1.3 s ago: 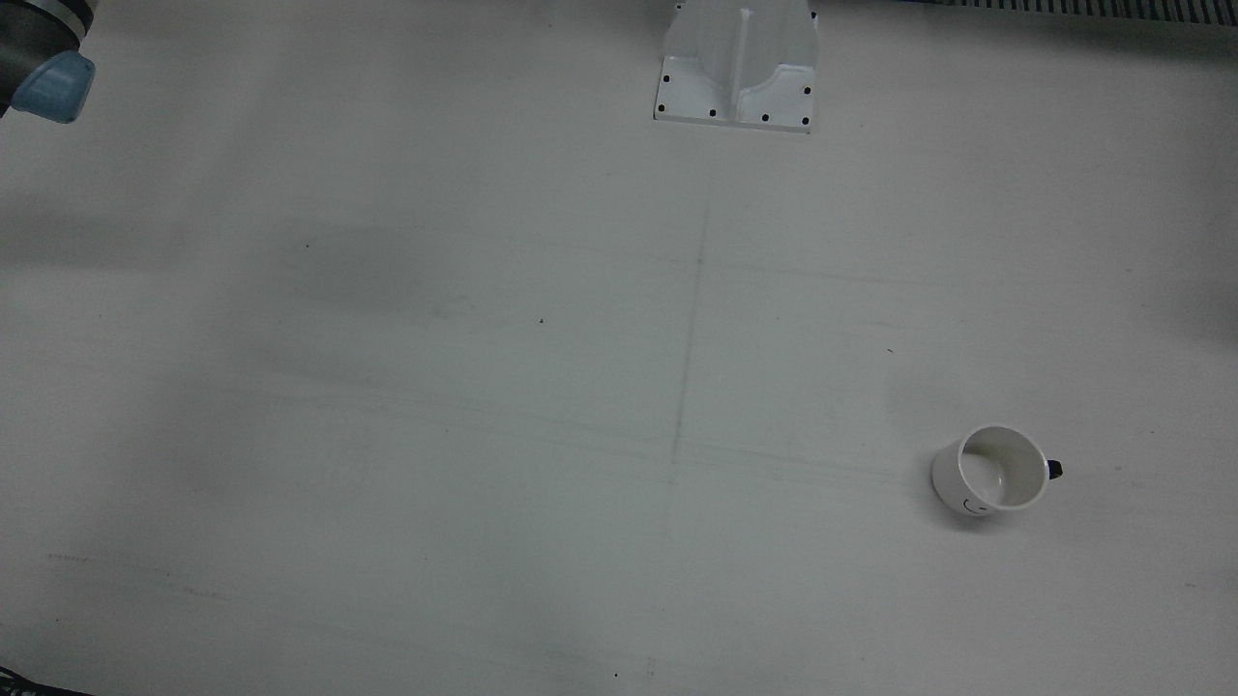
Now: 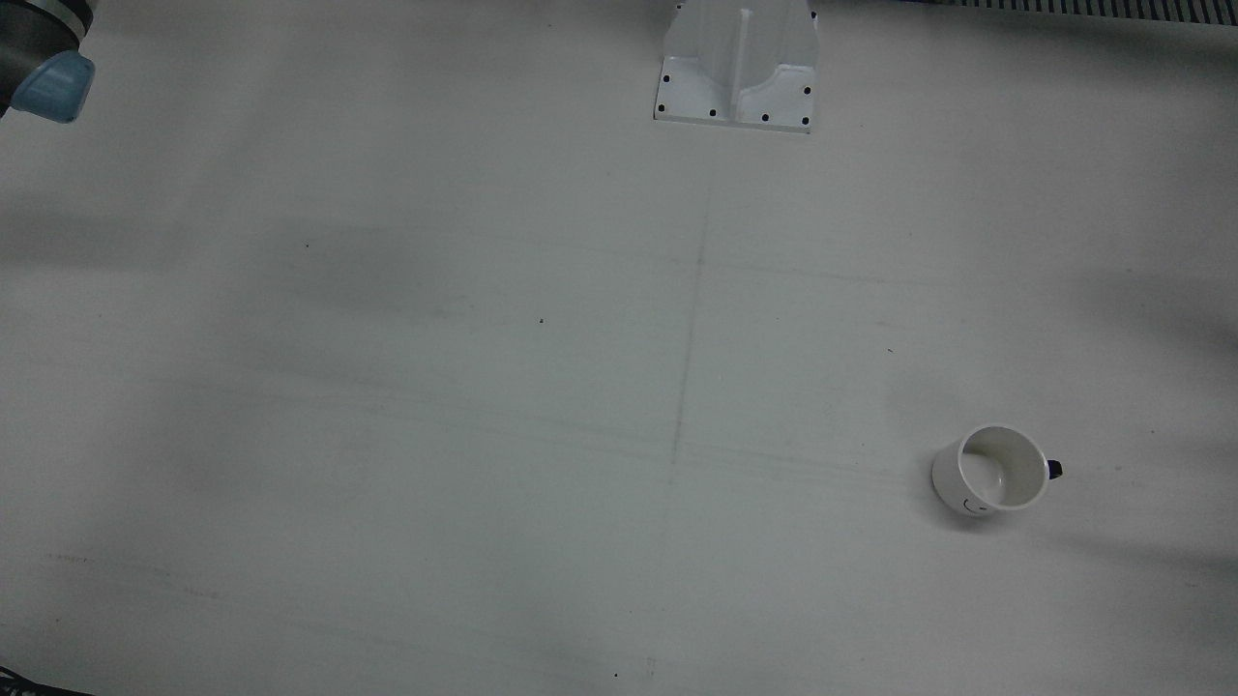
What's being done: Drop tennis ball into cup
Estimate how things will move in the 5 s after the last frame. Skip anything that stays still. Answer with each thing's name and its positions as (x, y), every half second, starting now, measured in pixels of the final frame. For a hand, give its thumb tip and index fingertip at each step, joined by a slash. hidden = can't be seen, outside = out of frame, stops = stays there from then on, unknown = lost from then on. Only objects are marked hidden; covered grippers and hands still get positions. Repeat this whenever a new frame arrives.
yellow tennis ball: hidden (1203, 456) (1144, 464) (1074, 472) (1034, 469) (1002, 463) (987, 464) (989, 470) stops
white five-fingered robot hand: outside (1149, 373)/(1149, 450) (1093, 392)/(1092, 458) (1027, 415)/(1025, 466) (1006, 413)/(994, 500) (997, 404)/(972, 541) outside outside outside outside outside

